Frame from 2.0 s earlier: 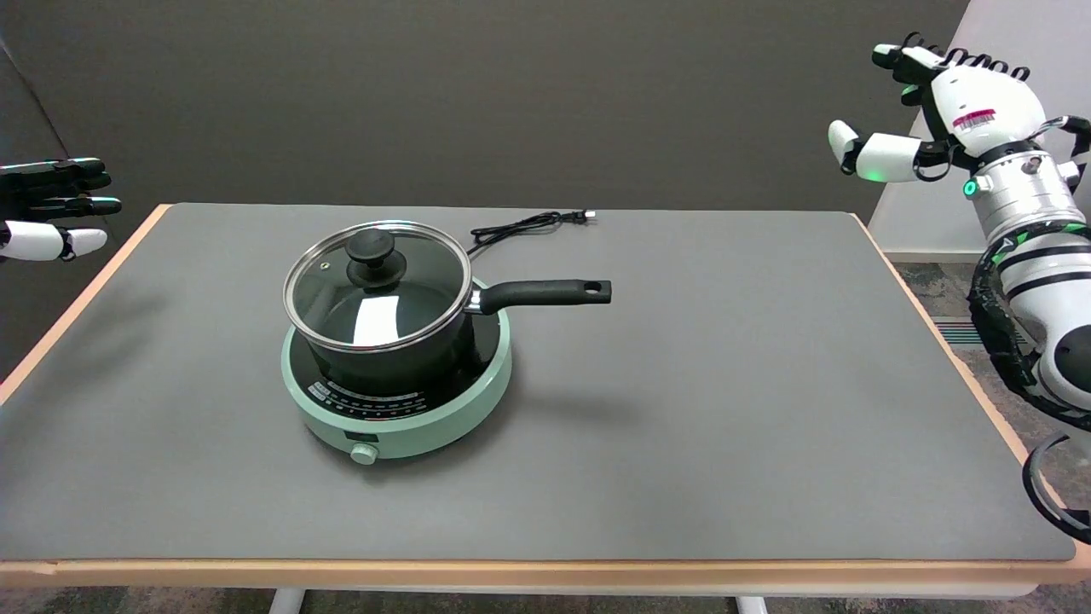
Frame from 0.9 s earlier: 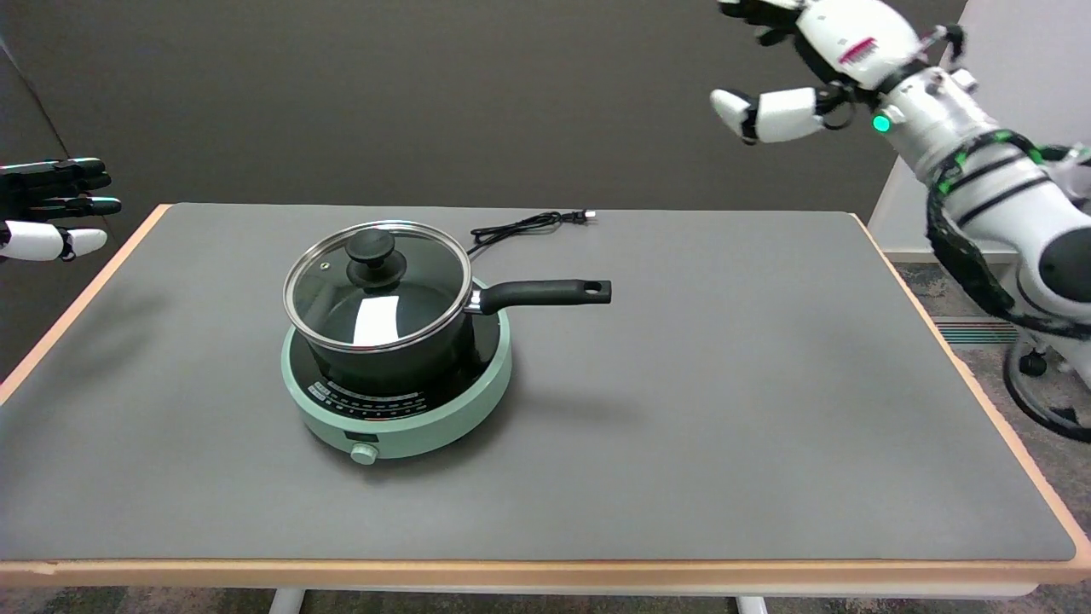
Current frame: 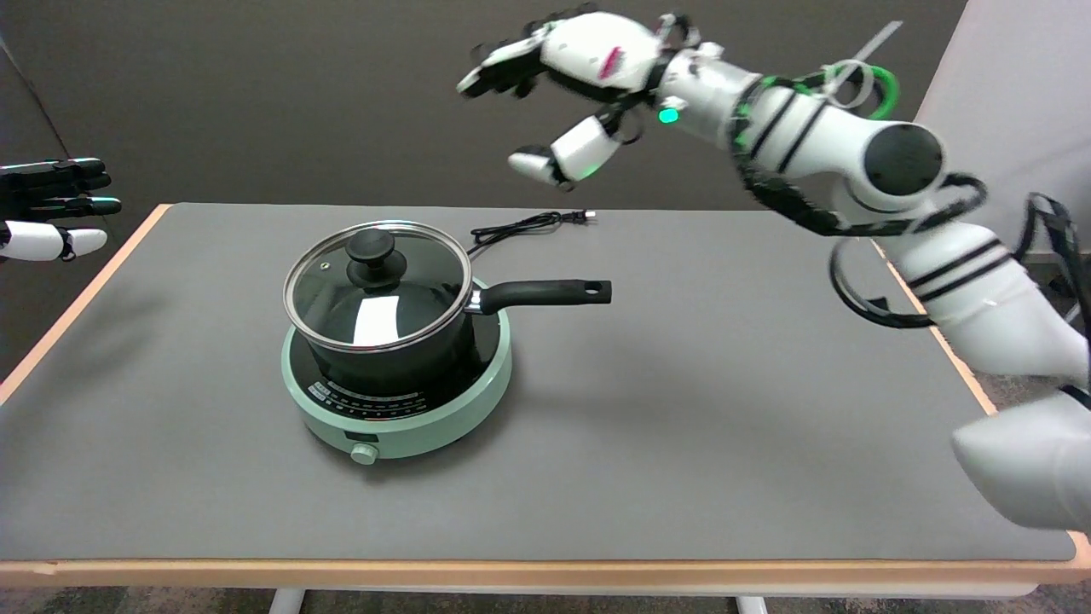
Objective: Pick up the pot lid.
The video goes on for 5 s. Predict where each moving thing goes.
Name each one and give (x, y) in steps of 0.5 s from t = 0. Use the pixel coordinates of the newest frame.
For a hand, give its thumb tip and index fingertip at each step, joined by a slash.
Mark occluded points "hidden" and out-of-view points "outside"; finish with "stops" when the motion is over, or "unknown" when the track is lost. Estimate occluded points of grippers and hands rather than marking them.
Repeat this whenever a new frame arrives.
right robot hand: (511, 160)/(460, 90) (425, 195)/(354, 141) (376, 223)/(292, 175) (355, 255)/(268, 210) (360, 280)/(286, 240) (381, 284)/(316, 256) (395, 281)/(341, 263) (394, 274)/(350, 263) (393, 265)/(354, 260) (397, 261)/(356, 257) (397, 265)/(346, 254)

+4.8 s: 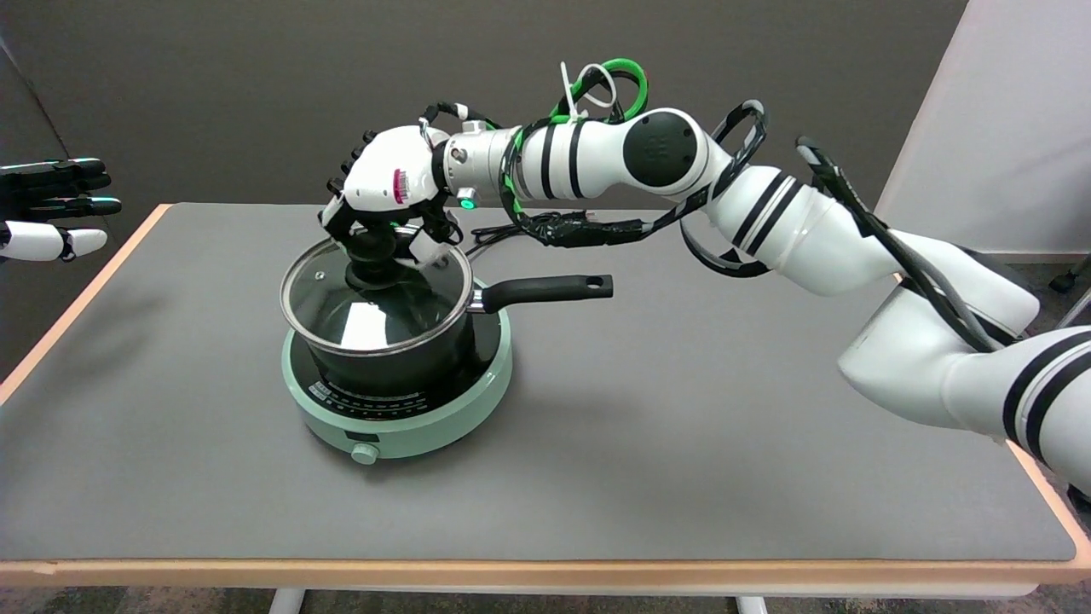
right robot hand: (395, 261)/(355, 256) (400, 271)/(334, 251) (396, 278)/(324, 251) (386, 285)/(320, 255) (376, 291)/(317, 259) (372, 291)/(322, 262) (373, 287)/(333, 265) (372, 282)/(342, 266) (376, 284)/(346, 266) (377, 285)/(346, 266) (375, 278)/(344, 256)

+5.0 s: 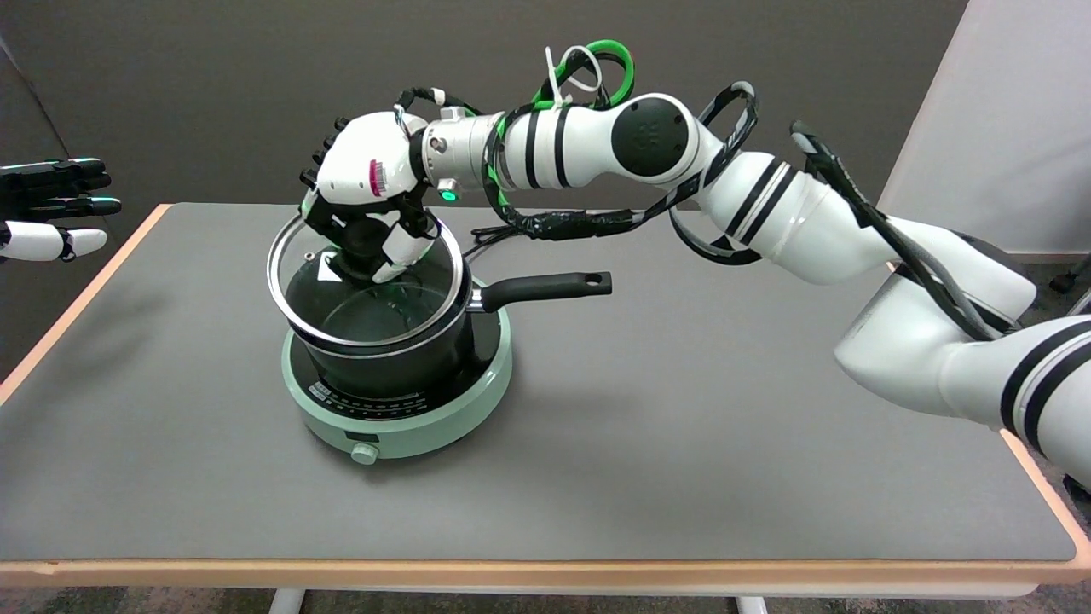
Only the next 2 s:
glass pot lid: (365, 273) (370, 251) (399, 215) (494, 141) (561, 94)
right robot hand: (375, 278)/(344, 256) (380, 256)/(349, 232) (413, 220)/(380, 193) (503, 157)/(475, 125) (566, 113)/(542, 78)

